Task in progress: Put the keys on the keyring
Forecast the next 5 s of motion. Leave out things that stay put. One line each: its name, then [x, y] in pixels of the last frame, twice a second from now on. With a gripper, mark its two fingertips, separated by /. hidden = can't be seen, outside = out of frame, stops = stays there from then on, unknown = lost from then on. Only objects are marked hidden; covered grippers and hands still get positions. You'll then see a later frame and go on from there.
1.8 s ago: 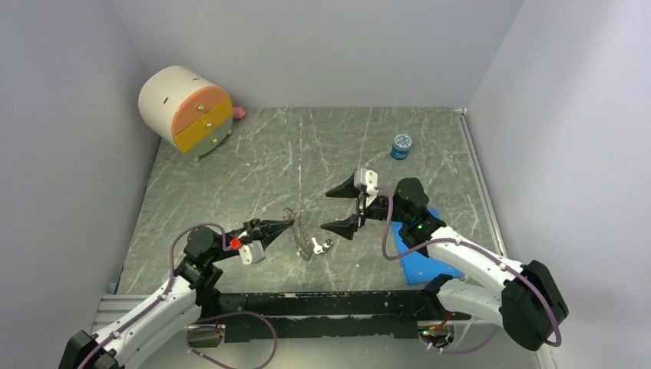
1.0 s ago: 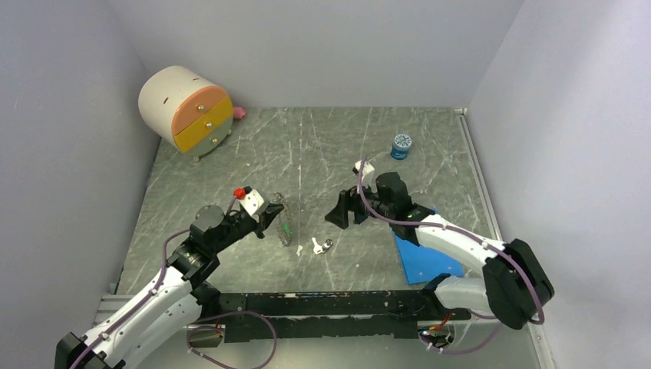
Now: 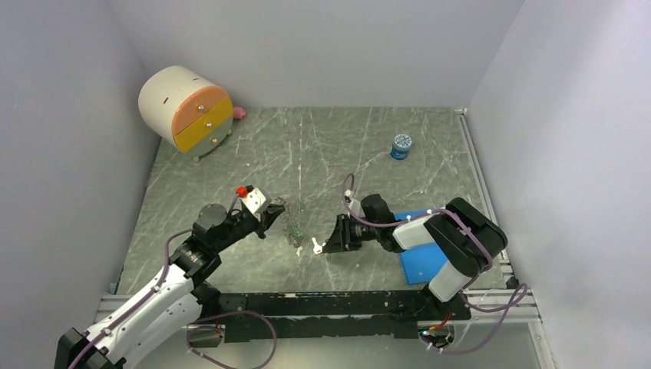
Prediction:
large metal keyring with tagged keys: [291, 222] [291, 223] [291, 224] [291, 224] [291, 226] [290, 229] [295, 232] [300, 230] stops
silver key with black tag: [321, 246] [319, 245] [317, 246] [317, 246] [319, 243] [325, 219] [327, 207] [318, 218] [308, 218] stops
robot's left gripper: [284, 207]/[284, 207] [284, 207]/[284, 207] [285, 208]/[285, 208] [285, 208]/[285, 208] [285, 209]/[285, 209] [286, 213]/[286, 213] [293, 216]/[293, 216] [297, 215]/[297, 215] stops
robot's right gripper: [322, 250]/[327, 250] [322, 247]/[324, 247] [317, 243]/[319, 242] [318, 251]/[321, 248] [320, 246]/[320, 245] [325, 217]/[326, 216] [332, 200]/[332, 200] [320, 212]/[321, 211] [308, 212]/[308, 212] [304, 220]/[304, 220] [303, 214]/[303, 214]

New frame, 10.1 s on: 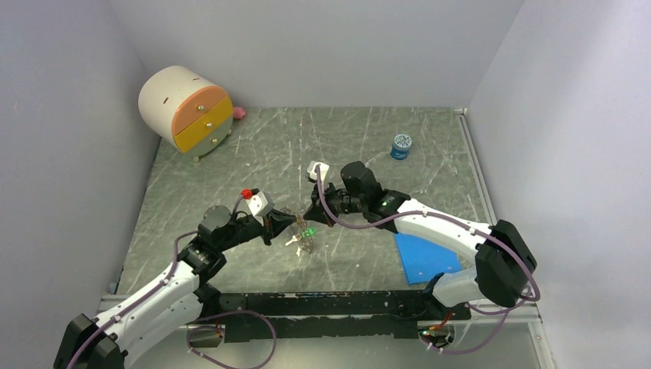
silver key with black tag: [304, 220] [305, 223] [305, 223] [304, 223] [303, 224] [301, 223] [301, 222] [302, 223] [303, 224] [309, 227] [324, 234]
robot's right gripper: [304, 216]/[304, 215] [305, 218]/[305, 218] [306, 217]/[306, 217] [304, 218]/[304, 218] [303, 221]/[303, 221] [302, 219]/[302, 219] [301, 217]/[301, 217] [302, 217]/[302, 217] [304, 218]/[304, 218] [308, 217]/[308, 217] [322, 227]/[331, 216]

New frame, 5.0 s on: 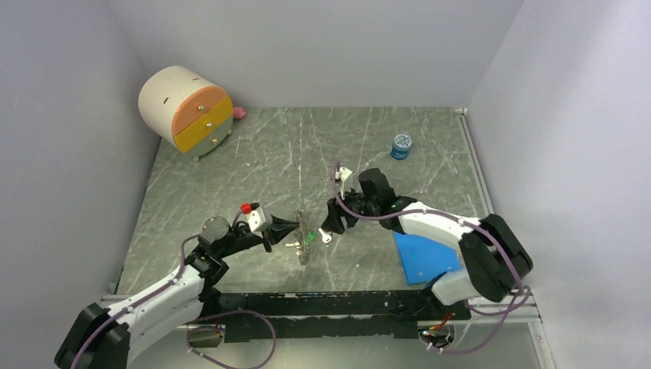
large metal keyring with tagged keys: [303, 237] [299, 236] [286, 266] stops
robot's left gripper: [299, 224]/[299, 224] [307, 220]/[307, 220] [305, 224]/[305, 224] [285, 204]/[301, 215] [264, 218]/[285, 220] [285, 239]/[296, 240] [284, 243]/[294, 245] [266, 232]/[283, 230] [262, 224]/[278, 220] stops
robot's right gripper: [322, 226]/[332, 214] [329, 219]/[346, 202] [329, 216]/[349, 201] [321, 223]/[338, 208] [311, 232]/[324, 220] [310, 244]/[319, 236] [307, 250]/[315, 243] [304, 247]/[314, 243] [302, 247]/[312, 243] [303, 250]/[310, 247] [303, 248]/[305, 247]

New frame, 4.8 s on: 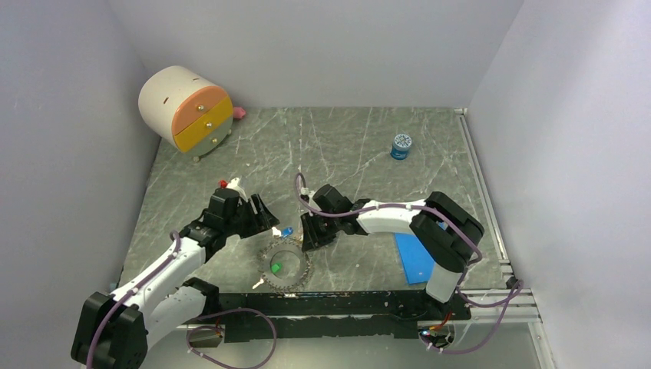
large metal keyring with tagged keys: [286, 265] [286, 264] [286, 264] [286, 264] [288, 265] [291, 264] [295, 257] [300, 250] [304, 247] [308, 247] [310, 252]
robot's left gripper: [263, 226]/[278, 221] [262, 226]/[276, 220] [262, 225]/[276, 220] [261, 226]/[276, 221] [261, 226]/[275, 221] [259, 225]/[274, 220] [258, 206]/[273, 207] [273, 202]/[284, 212] [290, 213]/[294, 224] [297, 226]/[298, 235] [302, 232]/[303, 243]
robot's right gripper: [303, 250]/[307, 248] [304, 246]/[304, 246] [300, 247]/[306, 244] [300, 249]/[306, 245] [303, 248]/[304, 248] [304, 244]/[305, 244] [305, 230]/[305, 230] [307, 225]/[307, 225] [306, 232]/[306, 231] [311, 241]/[311, 240] [308, 238]/[308, 238]

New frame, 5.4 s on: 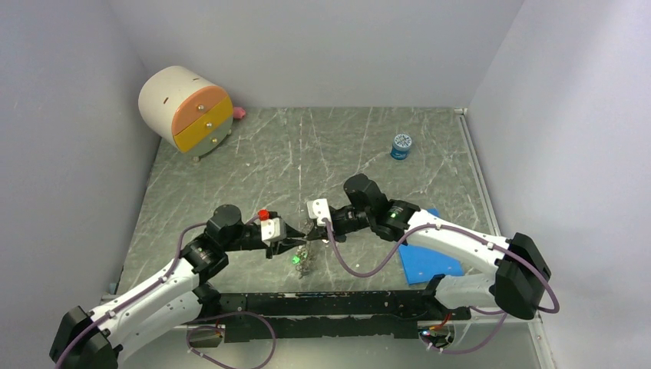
robot's right gripper: [307, 238]/[307, 237] [307, 237]/[307, 237] [307, 236]/[307, 235] [321, 228]/[326, 197] [322, 202]/[339, 181] [326, 225]/[340, 219] [330, 238]/[335, 238] [328, 236]/[334, 236] [325, 237]/[330, 236] [325, 241]/[327, 240] [330, 236]/[330, 236]

